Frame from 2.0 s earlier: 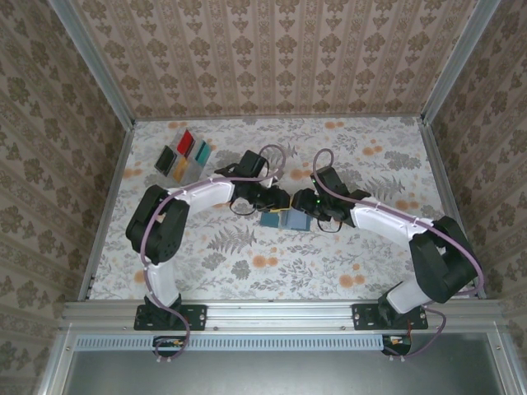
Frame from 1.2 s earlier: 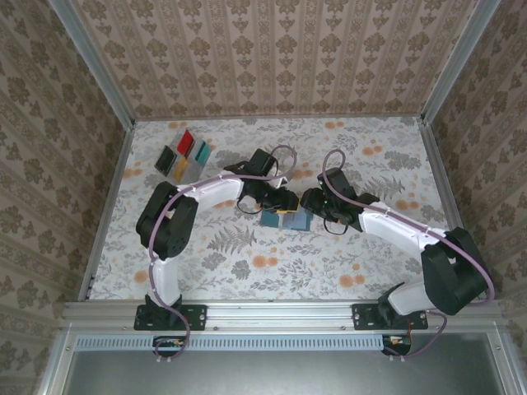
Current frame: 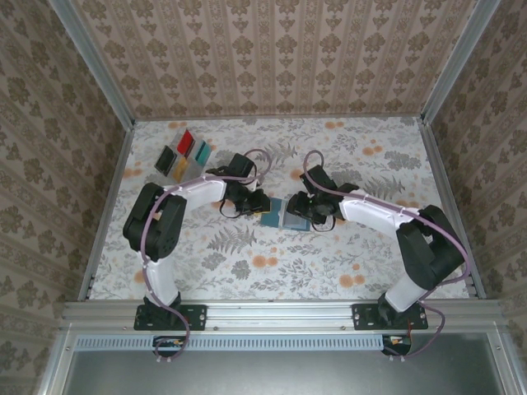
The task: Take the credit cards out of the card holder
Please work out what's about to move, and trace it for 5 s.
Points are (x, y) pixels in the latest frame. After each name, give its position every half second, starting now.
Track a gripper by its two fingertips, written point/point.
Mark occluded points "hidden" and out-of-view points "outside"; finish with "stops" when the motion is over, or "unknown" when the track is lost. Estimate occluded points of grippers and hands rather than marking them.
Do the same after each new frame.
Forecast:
black credit card: (294, 214) (292, 213) (286, 213) (280, 213) (277, 212) (276, 213) (276, 213) (276, 213) (273, 213) (276, 211) (278, 211)
robot's left gripper: (264, 212)/(268, 211) (264, 216)/(267, 215) (264, 216)/(267, 215) (263, 215)/(266, 214) (247, 203)/(250, 202) (266, 212)/(268, 211) (265, 216)/(266, 216) (264, 216)/(265, 216) (263, 216)/(265, 215) (262, 215)/(264, 214) (258, 214)/(261, 213)
robot's right gripper: (291, 210)/(303, 215) (292, 217)/(305, 223) (289, 218)/(300, 223) (273, 206)/(283, 211) (274, 207)/(282, 211) (281, 210)/(287, 213) (282, 214)/(287, 216) (280, 214)/(285, 216) (278, 215)/(283, 216) (282, 214)/(282, 214) (285, 214)/(286, 214)

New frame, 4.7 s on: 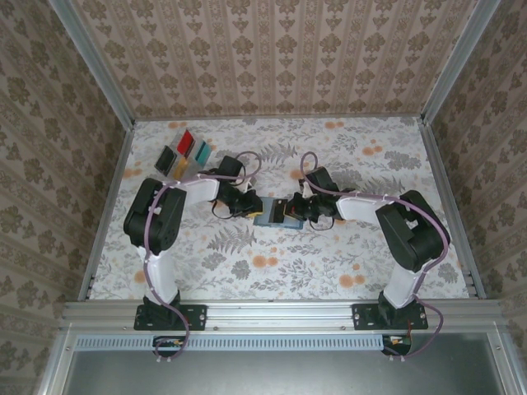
black credit card: (278, 211) (279, 212) (279, 212) (279, 210) (280, 197) (280, 183) (277, 171) (275, 161) (267, 163) (230, 163) (189, 151)
robot's left gripper: (259, 214)/(262, 213) (258, 209)/(261, 208) (268, 213)/(270, 213) (268, 215)/(269, 215) (264, 212)/(268, 212) (249, 188)/(262, 183) (257, 176)/(266, 165) (264, 170)/(268, 166) (264, 174)/(264, 173) (228, 171)/(228, 171) (178, 159)/(178, 159)
robot's right gripper: (285, 213)/(285, 213) (286, 216)/(286, 216) (285, 215)/(290, 218) (284, 215)/(288, 217) (291, 210)/(292, 211) (288, 191)/(288, 192) (283, 171)/(283, 172) (281, 167)/(281, 167) (280, 167)/(281, 175) (288, 179)/(304, 188) (293, 190)/(313, 199)

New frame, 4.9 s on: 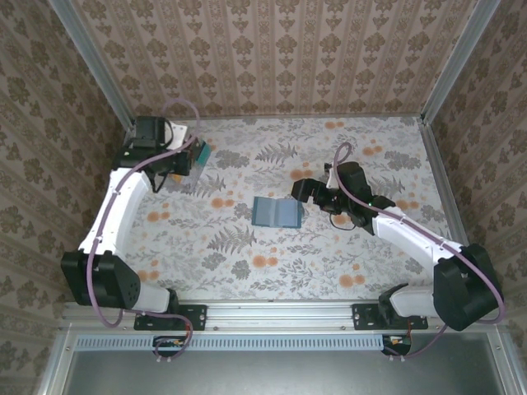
black credit card: (193, 151) (172, 151) (160, 153) (162, 156) (164, 159) (164, 160) hidden (164, 160) stops
robot's left gripper: (188, 161)/(188, 161) (156, 160)/(156, 160) (156, 161)/(156, 161) (157, 164)/(158, 164) (158, 166)/(162, 166) (145, 149)/(161, 151) (181, 147)/(200, 148) (231, 194)/(240, 193) (257, 211)/(262, 210) (259, 217)/(259, 217) (260, 217)/(261, 217)
robot's right gripper: (293, 190)/(313, 199) (290, 190)/(310, 198) (290, 189)/(309, 198) (289, 189)/(308, 199) (289, 187)/(307, 196) (289, 188)/(306, 197) (280, 199)/(298, 204) (285, 218)/(296, 221) (285, 216)/(296, 218) (287, 219)/(296, 220) (282, 216)/(286, 217)

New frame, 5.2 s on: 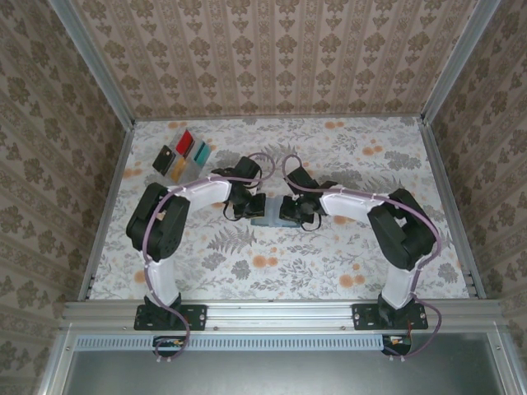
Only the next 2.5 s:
robot's left gripper: (261, 216)/(261, 216) (226, 182)/(241, 179) (157, 195)/(187, 187) (143, 199)/(172, 192) (156, 188)/(185, 187) (161, 188)/(189, 188)
robot's right gripper: (283, 216)/(288, 218) (292, 182)/(319, 186) (364, 169)/(396, 179) (379, 184)/(410, 192) (361, 181)/(390, 183) (353, 184)/(382, 185)

